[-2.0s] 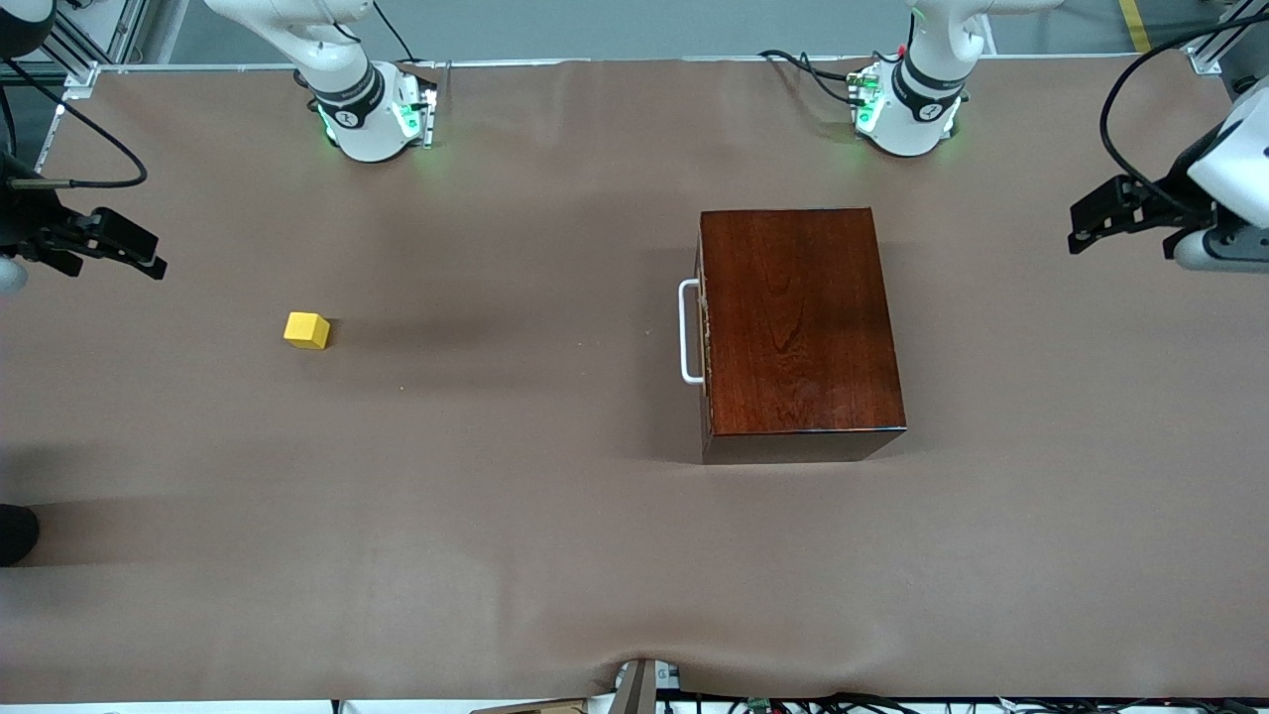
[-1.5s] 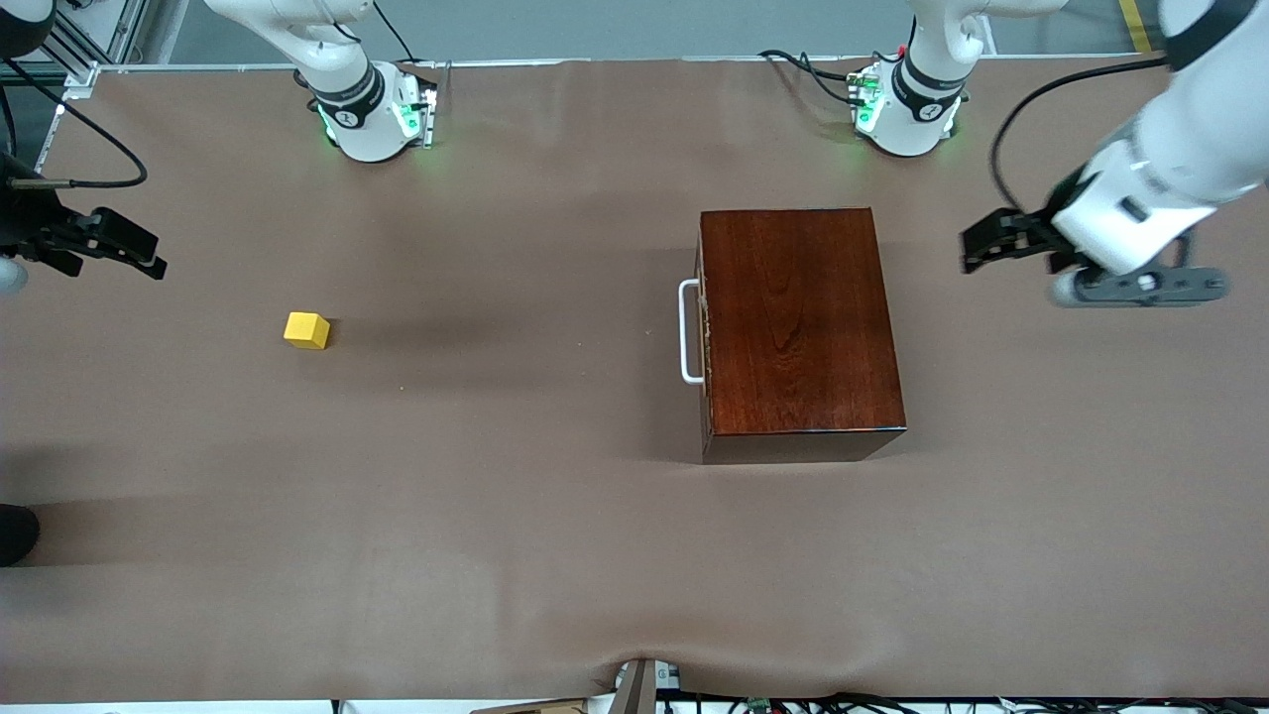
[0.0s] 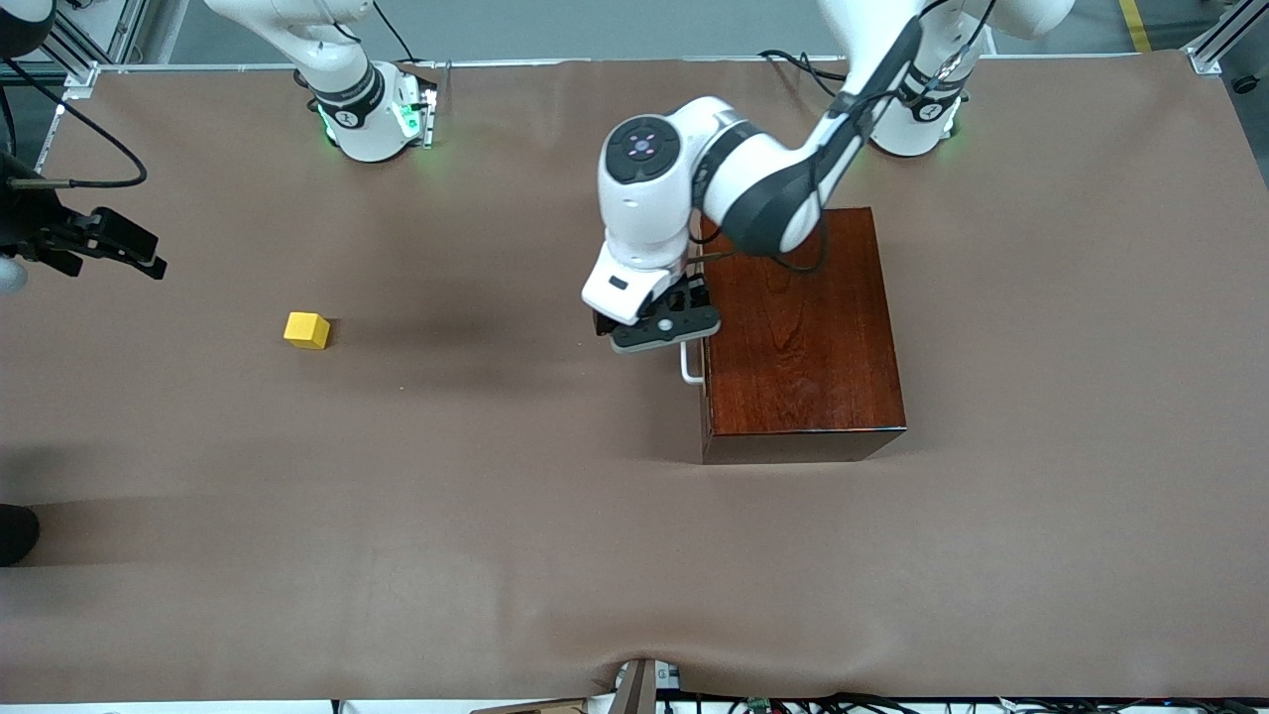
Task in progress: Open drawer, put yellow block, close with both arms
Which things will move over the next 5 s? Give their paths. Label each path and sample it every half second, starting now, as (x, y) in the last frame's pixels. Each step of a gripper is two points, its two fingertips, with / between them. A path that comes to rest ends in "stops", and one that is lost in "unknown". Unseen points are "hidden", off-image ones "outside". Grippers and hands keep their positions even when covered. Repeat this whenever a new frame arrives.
wooden drawer with white handle: (777, 335) (777, 335) (777, 335) (777, 335) (777, 335) (775, 335) (764, 335) (746, 335) (732, 336) (717, 337) (707, 337)
robot's left gripper: (621, 340)/(682, 326) (620, 350)/(678, 341) (623, 352)/(680, 345) (633, 345)/(688, 336) (629, 336)/(684, 328) (629, 335)/(683, 327) (614, 333)/(669, 326) (594, 330)/(649, 326) (583, 330)/(639, 327) (571, 328)/(626, 327) (559, 326)/(615, 327)

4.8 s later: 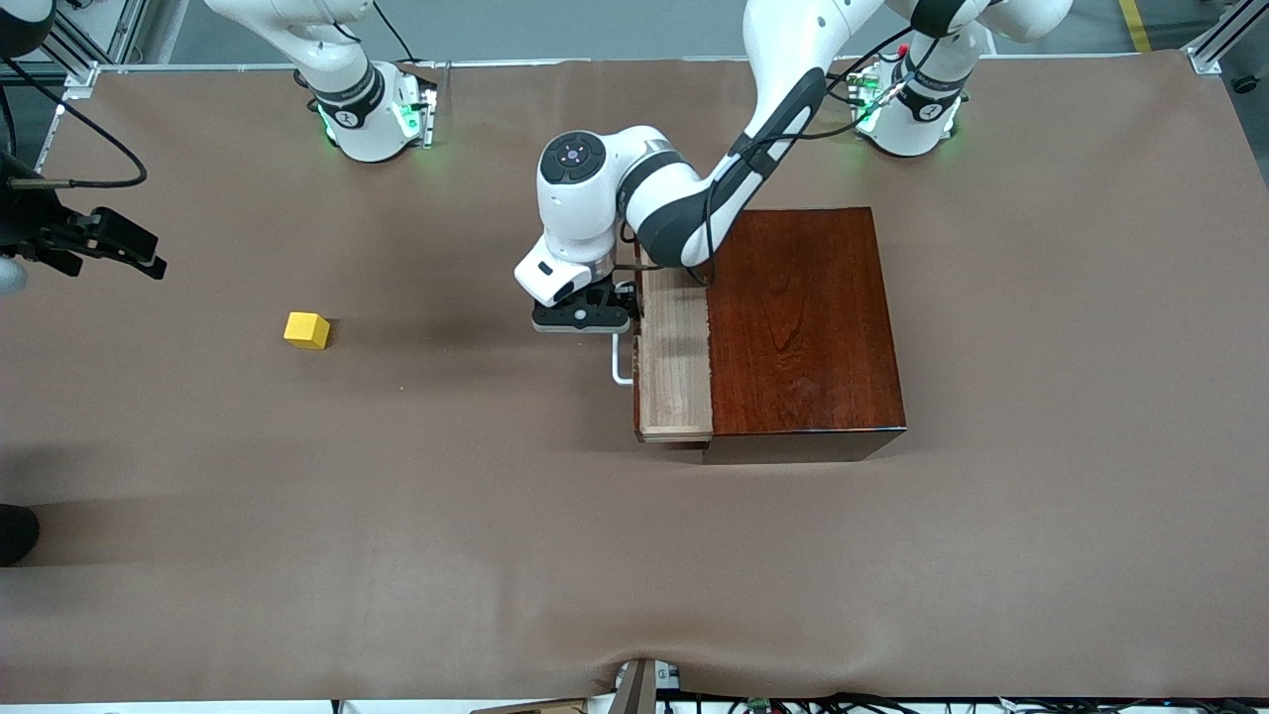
yellow block: (307, 331) (307, 331) (307, 331) (307, 331) (307, 331) (307, 331) (307, 331) (271, 319) (217, 301) (287, 298) (506, 312)
wooden drawer with white handle: (710, 337) (703, 337) (697, 337) (689, 338) stops
robot's left gripper: (560, 327)/(616, 327) (559, 326)/(615, 327) (547, 326)/(603, 329) (535, 329)/(591, 334) (533, 330)/(589, 335) (518, 328)/(576, 333) (530, 329)/(593, 332) (668, 405)/(737, 389) (851, 428)/(921, 402) (978, 392)/(1055, 376) (1057, 321)/(1141, 319)
robot's right gripper: (82, 269)/(159, 271) (82, 269)/(159, 271) (64, 233)/(139, 239) (117, 228)/(186, 233) (208, 288)/(264, 291) (262, 331)/(311, 334) (282, 330)/(326, 333) (289, 318)/(316, 320) (198, 302)/(234, 303) (251, 283)/(292, 284) (508, 290)/(547, 296)

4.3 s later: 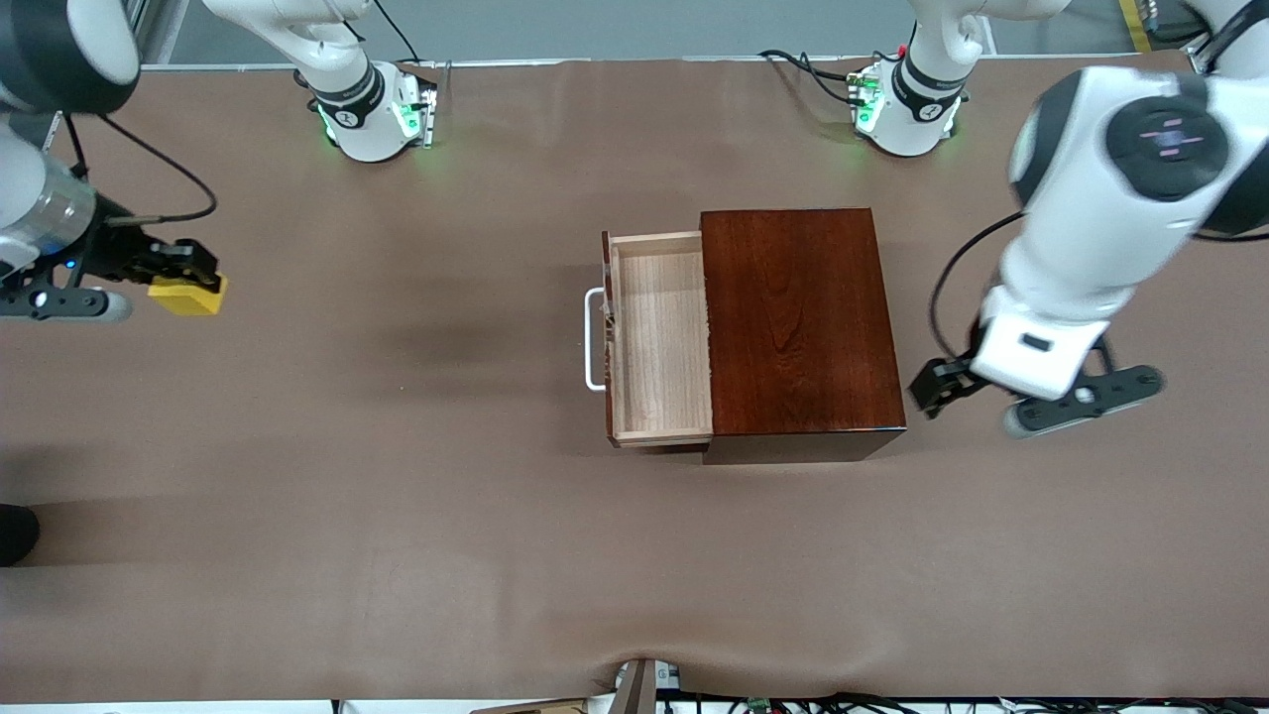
yellow block: (188, 292) (407, 306) (592, 322) (619, 346) (647, 370) (668, 389) stops
robot's left gripper: (927, 414)/(1001, 391) (1036, 361)/(1115, 354) (1084, 272)/(1171, 269) (1095, 256)/(1184, 253) (1087, 238)/(1177, 240) (1078, 239)/(1167, 246) (1047, 253)/(1130, 258) (889, 287)/(964, 282) (751, 302)/(818, 283) (619, 308)/(671, 273) (578, 305)/(611, 259)
robot's right gripper: (174, 285)/(215, 286) (404, 279)/(445, 285) (591, 324)/(629, 329) (645, 366)/(680, 369) (651, 382)/(684, 386) (627, 371)/(685, 378) (513, 314)/(583, 325) (218, 290)/(298, 290) (65, 283)/(147, 282) stops

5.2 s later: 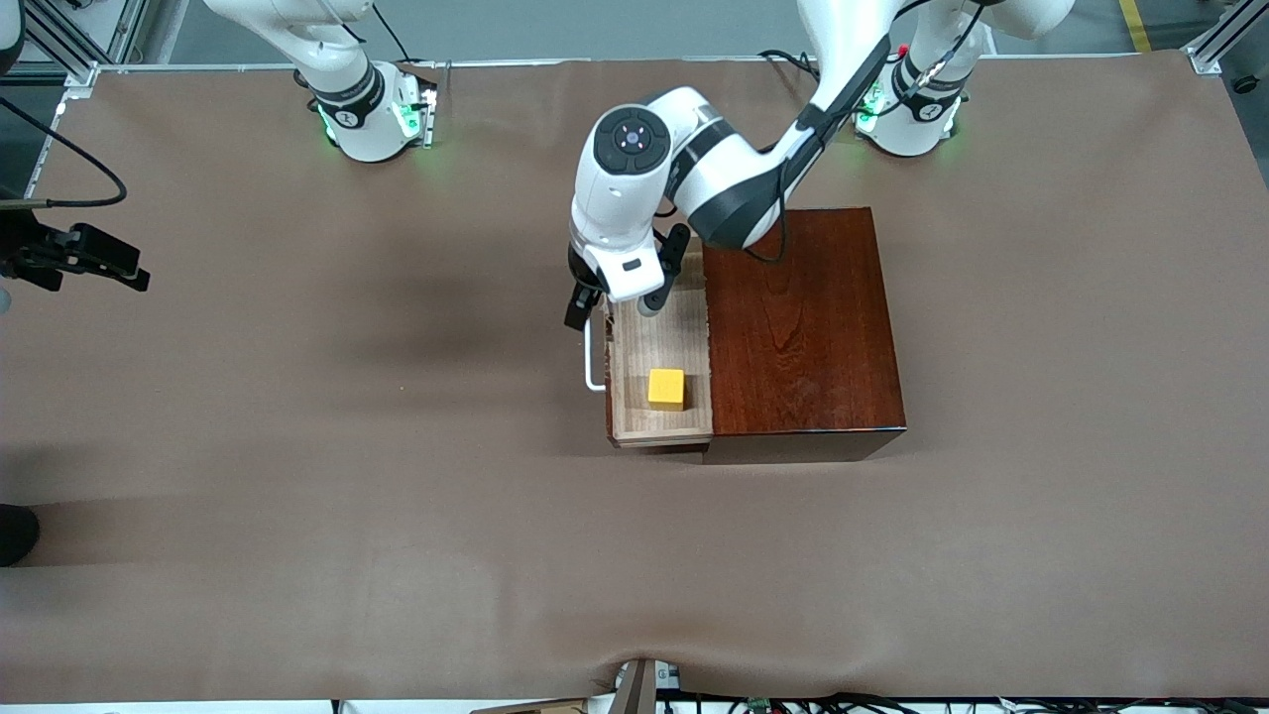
wooden drawer with white handle: (682, 339) (682, 339) (682, 339) (687, 339) (703, 337) (740, 336) (765, 335) (773, 335) stops
robot's left gripper: (577, 322)/(598, 271) (585, 359)/(580, 304) (582, 348)/(582, 297) (600, 350)/(598, 298) (618, 348)/(615, 296) (654, 350)/(648, 298) (687, 351)/(679, 300) (697, 347)/(688, 295) (699, 345)/(689, 293) (700, 340)/(688, 289) (701, 335)/(687, 283)

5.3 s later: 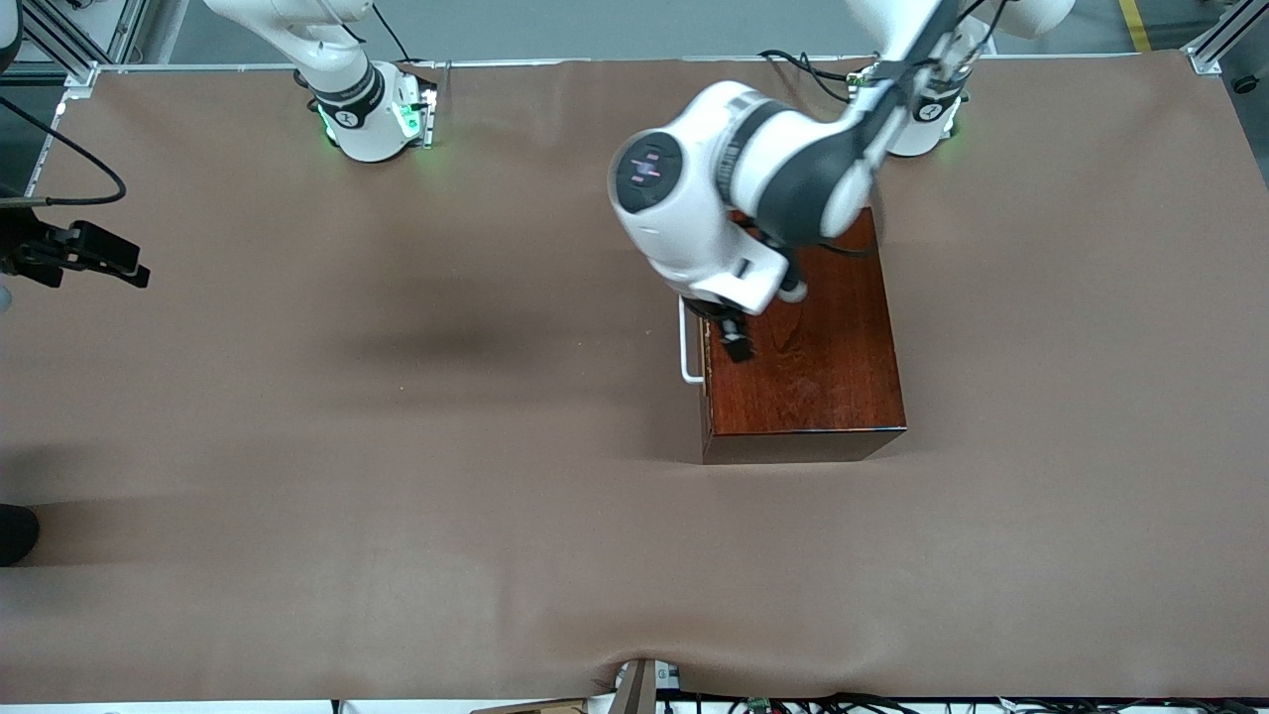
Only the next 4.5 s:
robot's left gripper: (743, 349)/(727, 292) (869, 403)/(849, 337) (1028, 426)/(1011, 352) (1098, 391)/(1103, 315) (1106, 329)/(1150, 274) (1095, 277)/(1167, 253) (1084, 256)/(1165, 251) stops

